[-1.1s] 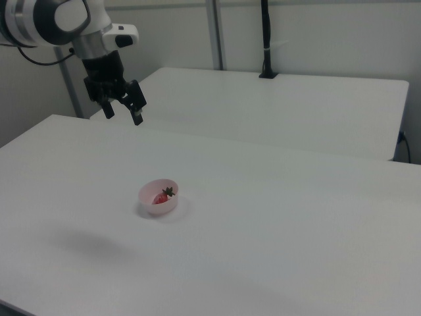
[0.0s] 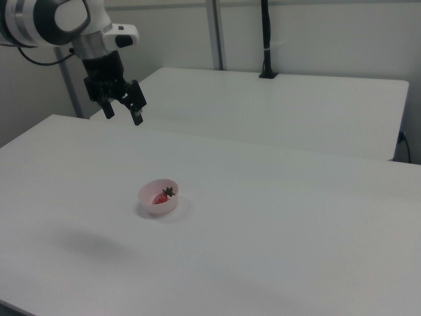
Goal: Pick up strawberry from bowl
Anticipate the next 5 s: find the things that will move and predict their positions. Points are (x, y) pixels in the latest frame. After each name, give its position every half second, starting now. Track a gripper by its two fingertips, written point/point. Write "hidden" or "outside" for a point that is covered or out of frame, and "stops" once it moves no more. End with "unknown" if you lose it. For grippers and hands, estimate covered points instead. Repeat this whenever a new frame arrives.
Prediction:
red strawberry with green leaves: (162, 197) (162, 197) (162, 197) (162, 197) (162, 197) (163, 191) (166, 188) (189, 207) (204, 222) (204, 225) (203, 229)
black robot gripper: (111, 118)/(138, 124) (124, 142)/(148, 148) (138, 166)/(158, 172) (152, 191)/(168, 195) (150, 196)/(164, 201) (154, 189)/(167, 194) (162, 185)/(172, 191) (184, 206)/(195, 211) (190, 210)/(203, 215) (153, 173)/(173, 178) (117, 136)/(143, 141)

